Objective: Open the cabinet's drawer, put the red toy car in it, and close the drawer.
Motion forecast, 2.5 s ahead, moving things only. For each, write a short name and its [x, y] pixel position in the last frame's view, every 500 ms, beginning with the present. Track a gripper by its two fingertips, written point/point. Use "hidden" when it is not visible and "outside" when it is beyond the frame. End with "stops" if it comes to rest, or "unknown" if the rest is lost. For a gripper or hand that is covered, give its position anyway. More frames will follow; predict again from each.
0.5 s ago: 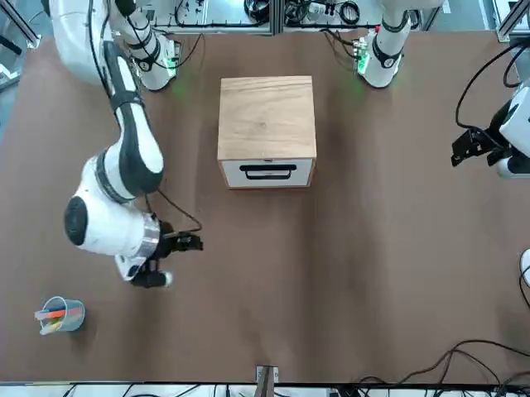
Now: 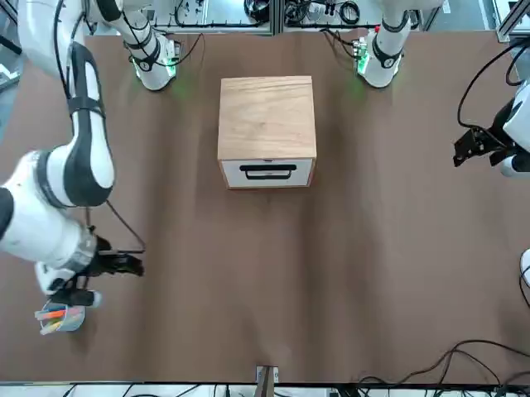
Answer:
left gripper: [142, 275]/[142, 266] [94, 276]/[96, 268] [62, 245]/[65, 237] [41, 212]/[44, 204] [59, 181]/[62, 173] [62, 179]/[65, 171]

